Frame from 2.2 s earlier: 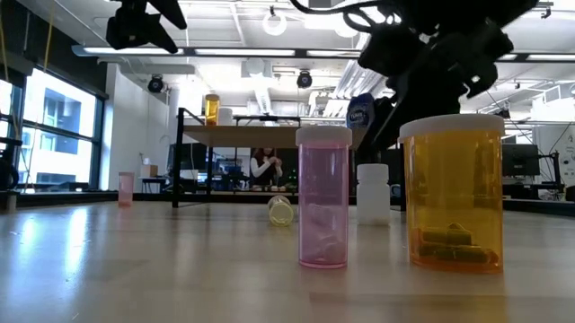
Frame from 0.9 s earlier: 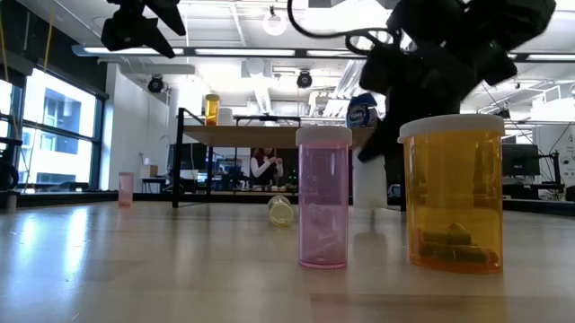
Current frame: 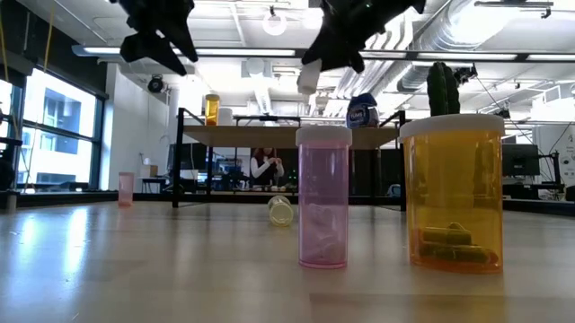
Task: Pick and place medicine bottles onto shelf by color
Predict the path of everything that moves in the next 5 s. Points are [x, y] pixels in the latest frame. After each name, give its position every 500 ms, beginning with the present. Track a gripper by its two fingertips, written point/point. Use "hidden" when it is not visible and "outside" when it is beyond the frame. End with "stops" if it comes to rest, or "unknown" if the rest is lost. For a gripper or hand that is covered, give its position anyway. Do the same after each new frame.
small white pill bottle: [310, 75] [316, 51] [310, 86] [314, 114] [318, 117] stops
robot's left gripper: [185, 74]/[195, 63] [186, 76]/[194, 66] [185, 76]/[193, 66] [184, 76]/[192, 66] [176, 80]/[184, 69] [176, 80]/[183, 70] [132, 94]/[138, 88] [102, 105]/[112, 102] [106, 145]/[122, 144] [115, 157]/[132, 157] [120, 172]/[137, 173]
robot's right gripper: [303, 63]/[307, 70] [311, 41]/[317, 45] [302, 77]/[308, 81] [307, 110]/[313, 112] [312, 114]/[317, 115] [309, 113]/[318, 116] [303, 96]/[312, 100] [299, 61]/[308, 66] [302, 52]/[310, 56] stops

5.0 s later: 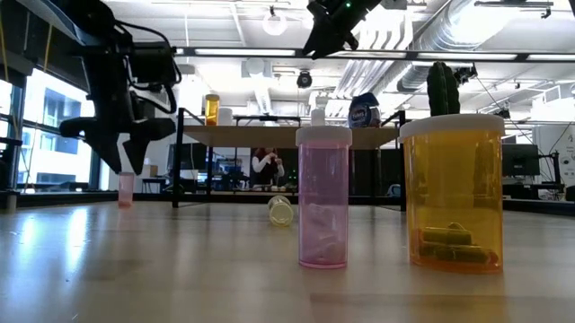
small pink pill bottle: [126, 189] [125, 189] [125, 189] [125, 175] [141, 130] [160, 68] [184, 60] [208, 65] [230, 74] [236, 101] [235, 113]
robot's left gripper: [120, 172]/[137, 173] [116, 179]/[133, 181] [122, 180]/[130, 181] [119, 171]/[129, 171] [134, 127]/[143, 125] [158, 65]/[165, 62] [183, 35]/[189, 31] [209, 44]/[215, 40] [227, 71]/[233, 68] [231, 95]/[237, 93] [232, 112]/[239, 111]
robot's right gripper: [303, 54]/[311, 59] [303, 54]/[311, 59] [303, 55]/[312, 59] [304, 56]/[313, 61] [304, 56]/[313, 61] [304, 56]/[313, 61] [306, 58]/[314, 63] [309, 62]/[317, 66] [315, 67]/[324, 71] [322, 71]/[330, 74] [326, 74]/[335, 76]

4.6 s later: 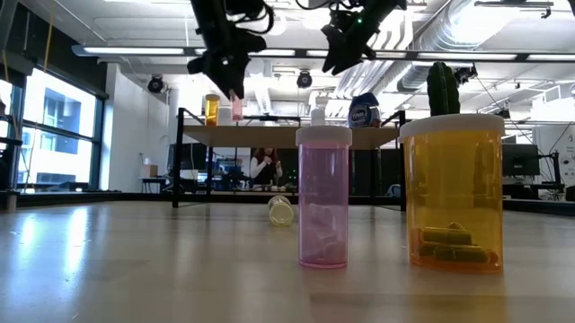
robot's left gripper: [232, 100]/[239, 99] [232, 112]/[238, 111] [230, 112]/[238, 111] [227, 112]/[240, 110] [228, 89]/[240, 86] [211, 74]/[223, 70] [193, 80]/[204, 69] [203, 72]/[208, 52] [200, 61]/[201, 36] [196, 48]/[194, 21] [193, 43]/[190, 13]
robot's right gripper: [323, 72]/[331, 75] [326, 74]/[335, 76] [326, 74]/[335, 76] [326, 74]/[335, 76] [334, 72]/[342, 75] [344, 64]/[352, 70] [359, 51]/[367, 63] [368, 22]/[375, 40] outside/[393, 7] outside outside/[412, 18]

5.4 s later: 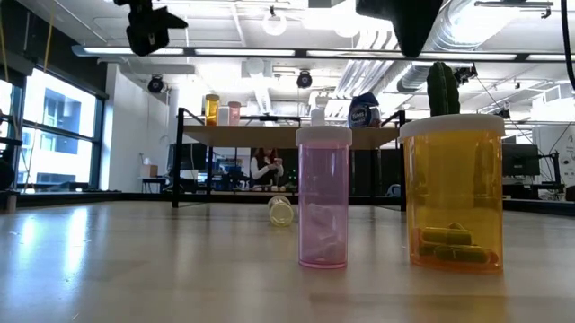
wide amber pill bottle: [454, 193] [454, 193] [454, 193] [446, 162] [424, 100] [379, 90] [343, 81] [343, 81] [345, 100] [349, 106] [353, 111]
robot's left gripper: [185, 25]/outside [178, 9]/outside [177, 12]/outside [176, 12]/outside [176, 26]/outside [176, 47]/[177, 23] [177, 47]/[176, 26] [178, 50]/[178, 30] stops
robot's right gripper: outside/[420, 59] [489, 82]/[417, 121] [472, 149]/[414, 161] [473, 146]/[432, 157] [414, 51]/[400, 82] [351, 45]/[355, 66] [340, 63]/[347, 74] [343, 71]/[348, 77] [345, 90]/[346, 95] [351, 99]/[350, 104] [350, 100]/[350, 105]

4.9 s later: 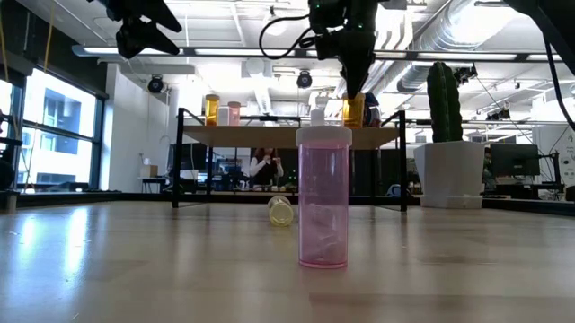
robot's right gripper: [352, 100]/[351, 105] [349, 98]/[349, 103] [333, 54]/[340, 62] [363, 29]/[372, 39] [411, 37]/[426, 53] [407, 51]/[425, 63] [380, 61]/[394, 70] [362, 91]/[374, 99] [359, 102]/[369, 108] stops

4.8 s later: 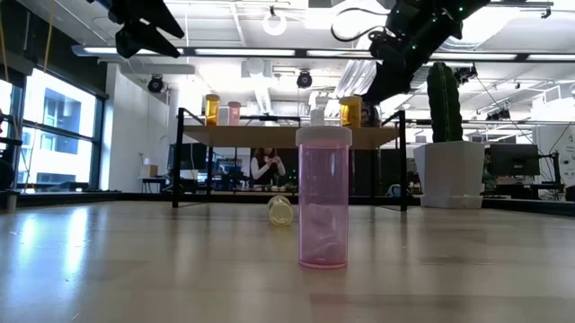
blue Tums bottle: [366, 111] [364, 110] [357, 109] [350, 108] [349, 113] stops
robot's right gripper: [364, 102]/[367, 106] [364, 98]/[366, 103] [359, 85]/[361, 88] [351, 95]/[350, 100] [354, 107]/[353, 111] [356, 109]/[355, 112] [355, 109]/[354, 113] [357, 112]/[356, 115] [356, 111]/[356, 114] [358, 87]/[362, 92] [371, 49]/[380, 63]

